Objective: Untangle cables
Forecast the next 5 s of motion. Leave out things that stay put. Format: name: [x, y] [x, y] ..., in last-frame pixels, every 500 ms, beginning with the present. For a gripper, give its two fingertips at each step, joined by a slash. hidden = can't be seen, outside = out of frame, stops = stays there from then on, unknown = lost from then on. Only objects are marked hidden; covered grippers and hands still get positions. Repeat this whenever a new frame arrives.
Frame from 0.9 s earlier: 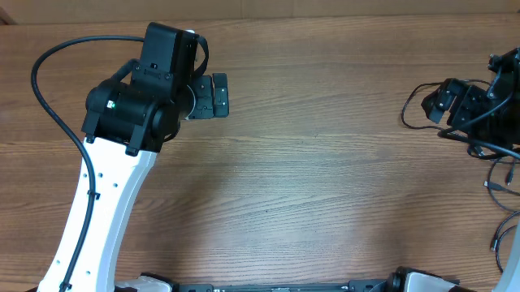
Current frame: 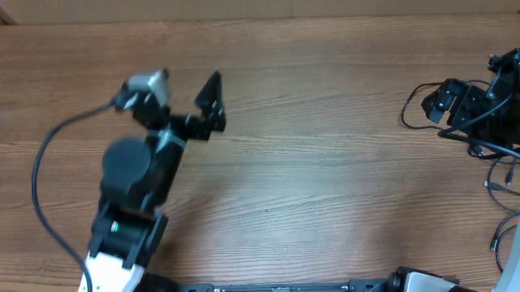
robot's left gripper: [167, 75]/[215, 76] [131, 144]/[174, 147] [139, 171]/[180, 170] stops
robot's right gripper: [425, 104]/[470, 127] [425, 105]/[470, 127] [425, 104]/[470, 127] [425, 104]/[470, 127] [425, 104]/[470, 127] [434, 82]/[480, 102] [381, 106]/[424, 97] [366, 140]/[406, 124] [359, 160]/[397, 147] [362, 170]/[403, 159] [368, 167]/[411, 159]

